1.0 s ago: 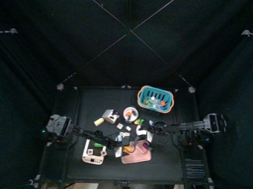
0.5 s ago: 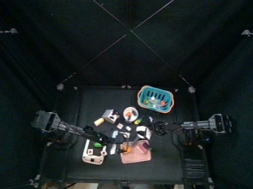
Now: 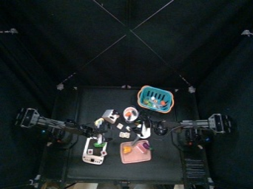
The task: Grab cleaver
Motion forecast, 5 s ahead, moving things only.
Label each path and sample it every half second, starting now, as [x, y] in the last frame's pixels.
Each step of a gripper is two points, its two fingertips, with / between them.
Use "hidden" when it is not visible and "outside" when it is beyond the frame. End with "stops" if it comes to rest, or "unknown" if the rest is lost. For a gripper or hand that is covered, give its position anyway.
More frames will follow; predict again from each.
left gripper: [113, 139]/[113, 128] [100, 129]/[100, 119] [99, 130]/[99, 120] stops
right gripper: [131, 129]/[132, 122] [120, 127]/[123, 120] [115, 126]/[119, 119] [112, 125]/[116, 118] [111, 124]/[115, 117] [111, 122]/[115, 115] [111, 120]/[115, 114] [111, 120]/[115, 114] [111, 120]/[115, 114] stops

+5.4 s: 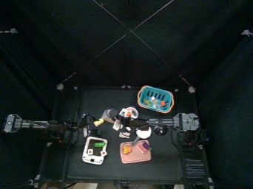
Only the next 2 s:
right gripper: [111, 117]/[113, 114] [111, 115]/[113, 112] [114, 119]/[116, 113] [118, 121]/[120, 115] [120, 123]/[123, 117]

